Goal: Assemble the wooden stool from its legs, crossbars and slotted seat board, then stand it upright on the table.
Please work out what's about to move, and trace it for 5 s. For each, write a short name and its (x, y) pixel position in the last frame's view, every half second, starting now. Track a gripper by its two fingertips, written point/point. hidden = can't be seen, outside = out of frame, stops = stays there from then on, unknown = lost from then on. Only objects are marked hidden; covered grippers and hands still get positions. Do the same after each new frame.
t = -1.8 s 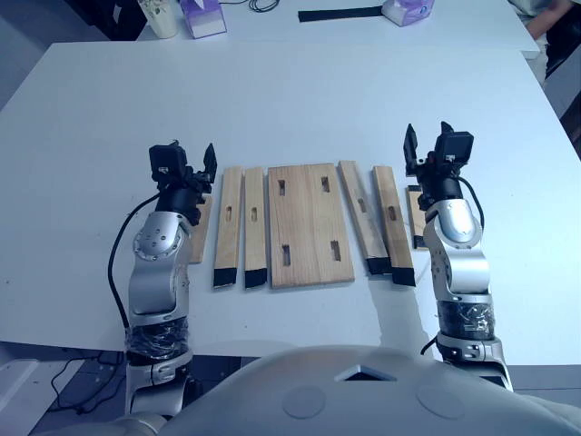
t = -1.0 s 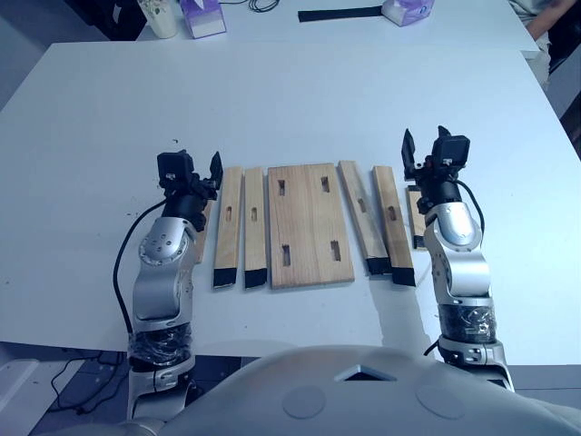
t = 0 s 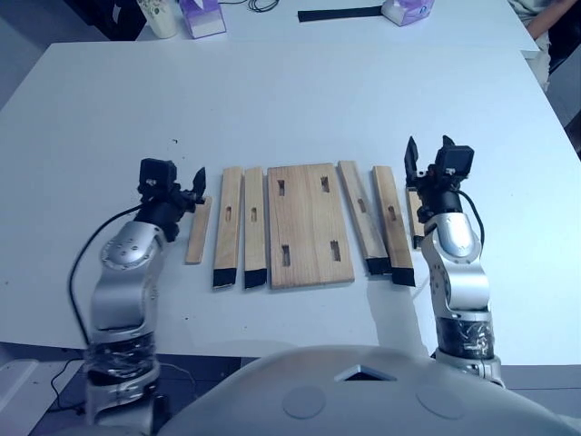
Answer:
short wooden crossbar: (199, 230) (199, 230) (199, 230) (199, 230) (196, 229) (204, 208) (295, 124) (352, 87) (357, 120) (362, 152) (364, 155)
left gripper: (170, 163)/(203, 166) (181, 193)/(210, 204) (180, 215)/(209, 225) (181, 232)/(209, 239) (182, 228)/(206, 233) (191, 213)/(210, 217) (271, 142)/(289, 157) (322, 110)/(338, 132) (328, 136)/(343, 158) (335, 162)/(348, 185) (328, 165)/(342, 192)
right gripper: (411, 135)/(444, 135) (433, 154)/(467, 160) (432, 157)/(466, 162) (430, 160)/(464, 163) (427, 158)/(459, 161) (415, 150)/(445, 147) (376, 147)/(389, 118) (351, 150)/(353, 108) (347, 162)/(347, 125) (343, 175)/(340, 142) (343, 173)/(342, 146)

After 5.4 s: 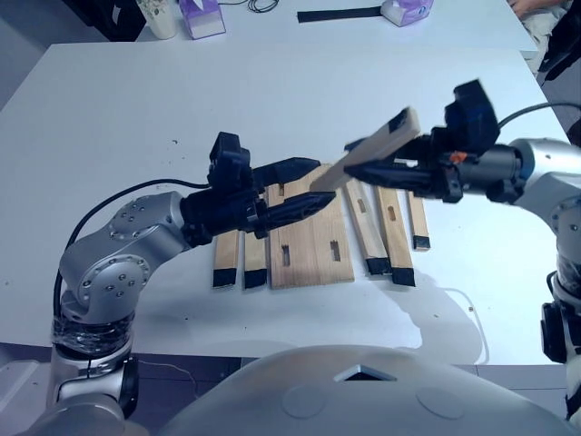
short wooden crossbar: (365, 152) (393, 192) (406, 199) (414, 204) (408, 205) (402, 206) stops
wooden leg with black tip: (393, 224) (393, 224) (394, 225) (396, 226) (394, 231) (393, 236) stops
left gripper: (320, 163)/(336, 194) (279, 161)/(298, 185) (279, 164)/(299, 187) (279, 165)/(300, 187) (283, 163)/(304, 187) (287, 161)/(307, 186) (286, 160)/(306, 183) (283, 159)/(304, 181) (280, 157)/(301, 179) stops
right gripper: (343, 169)/(345, 147) (379, 204)/(380, 183) (393, 210)/(396, 189) (401, 214)/(403, 195) (395, 215)/(397, 198) (390, 216)/(391, 201) (388, 231)/(389, 212) (393, 231)/(395, 206) (397, 196)/(403, 168) (369, 146)/(380, 115) (356, 138)/(367, 109)

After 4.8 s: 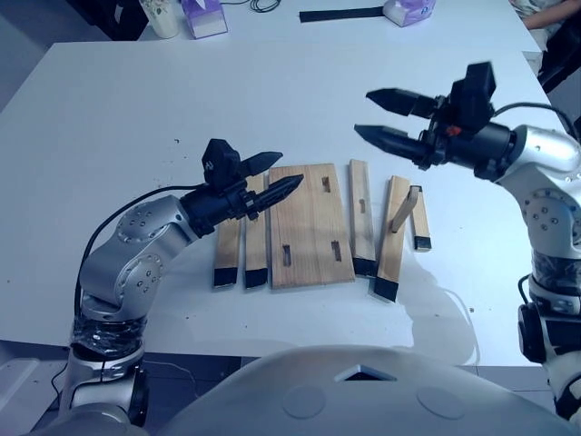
short wooden crossbar: (404, 210) (404, 210) (403, 210) (399, 210) (397, 210) (398, 209) (399, 208) (404, 204) (403, 130) (365, 182) (373, 99)
wooden leg with black tip: (392, 237) (392, 237) (392, 237) (391, 237) (391, 235) (391, 233) (392, 233) (393, 232) (398, 177) (402, 169) (409, 95)
left gripper: (283, 154)/(304, 175) (281, 153)/(301, 173) (279, 155)/(300, 175) (279, 158)/(300, 178) (265, 169)/(289, 187) (255, 173)/(280, 189) (255, 170)/(281, 187) (257, 169)/(282, 185) (255, 167)/(281, 183) (252, 114)/(287, 133) (300, 127)/(339, 145)
right gripper: (354, 127)/(366, 94) (359, 154)/(368, 132) (361, 259)/(366, 231) (380, 307)/(379, 278) (403, 296)/(410, 264) (400, 271)/(423, 248) (394, 265)/(422, 252) (397, 263)/(420, 256) (402, 204)/(430, 199) (392, 144)/(410, 130) (410, 68)/(433, 61)

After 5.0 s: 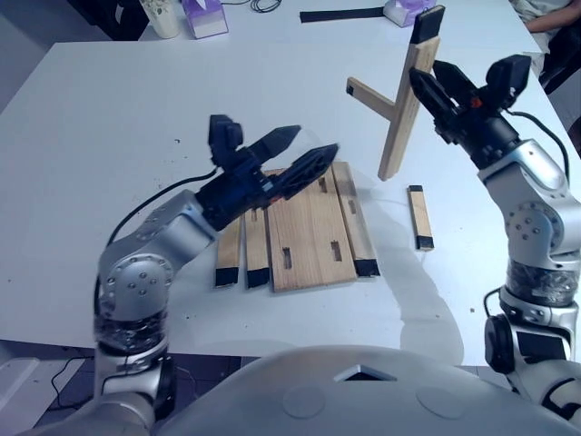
short wooden crossbar: (373, 99) (324, 5) (304, 1) hidden hidden hidden hidden hidden hidden (274, 4) (278, 3)
wooden leg with black tip: (409, 95) (360, 18) (331, 7) (303, 9) (267, 5) (283, 16) (283, 19) (283, 22) (279, 26) stops
left gripper: (300, 127)/(339, 145) (386, 44)/(402, 38) (360, 0)/(377, 8) (326, 0)/(331, 20) (277, 0)/(298, 2) (276, 0)/(298, 9) (270, 0)/(289, 9) (266, 0)/(281, 9) (270, 0)/(281, 6) (274, 0)/(281, 4) (268, 0)/(274, 2)
right gripper: (410, 68)/(433, 61) (377, 0)/(399, 0) (369, 0)/(392, 0) (369, 0)/(390, 0) (353, 0)/(371, 0) (348, 1)/(363, 2) (339, 5)/(355, 10) (332, 11)/(347, 18) (333, 21)/(346, 29) (333, 31)/(344, 39) (344, 29)/(353, 39)

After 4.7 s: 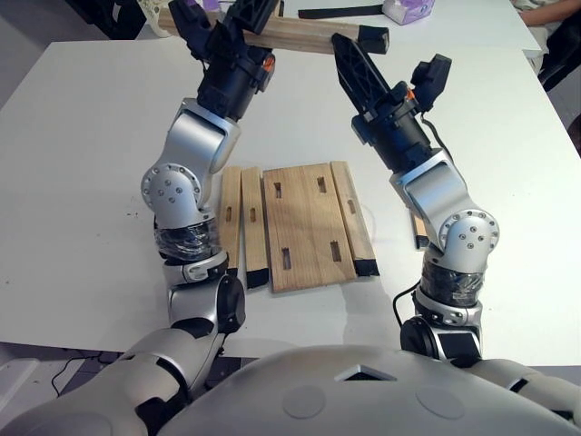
short wooden crossbar: (274, 4) (281, 2) (287, 1) (291, 0) hidden hidden hidden hidden hidden hidden hidden
wooden leg with black tip: (275, 32) (285, 28) (295, 25) (297, 20) (289, 12) (282, 5) (276, 2) (271, 2) (265, 6) (259, 15) (272, 35)
left gripper: (275, 0)/(281, 3) (264, 0)/(269, 2) (252, 0)/(256, 1) (241, 0)/(246, 0) (229, 0)/(239, 0) (234, 0)/(245, 0) (256, 0)/(267, 0) (249, 0)/(261, 0) (242, 0)/(256, 0) (250, 0)/(265, 0) (266, 0)/(283, 0)
right gripper: (333, 35)/(343, 44) (351, 25)/(359, 37) (368, 16)/(375, 30) (373, 10)/(380, 24) (360, 9)/(366, 22) (347, 6)/(354, 18) (336, 2)/(345, 12) (321, 18)/(333, 28) (289, 92)/(310, 98) (307, 111)/(328, 108) (308, 102)/(330, 96)

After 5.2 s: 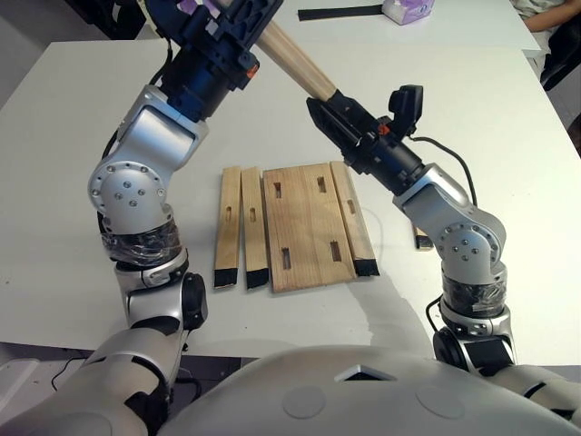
short wooden crossbar: hidden hidden hidden hidden (322, 207) (324, 226) (324, 233) (322, 232) (322, 236) (322, 238) (324, 240)
wooden leg with black tip: (277, 44) (266, 46) (256, 74) (250, 142) (244, 210) (253, 231) (257, 238) (257, 237) (256, 238) (259, 239) (263, 239)
left gripper: (272, 0)/(290, 0) (272, 0)/(295, 0) (278, 32)/(300, 38) (290, 112)/(306, 132) (303, 192)/(311, 226) (307, 212)/(315, 245) (308, 219)/(315, 251) (307, 219)/(313, 250) (306, 222)/(312, 253) (308, 224)/(313, 255) (310, 226)/(315, 256)
right gripper: (308, 99)/(331, 91) (312, 156)/(332, 141) (326, 192)/(345, 172) (355, 193)/(374, 173) (383, 195)/(403, 175) (380, 195)/(399, 175) (378, 197)/(396, 176) (376, 199)/(395, 177) (374, 200)/(394, 178) (373, 200)/(393, 179) (370, 202)/(389, 181)

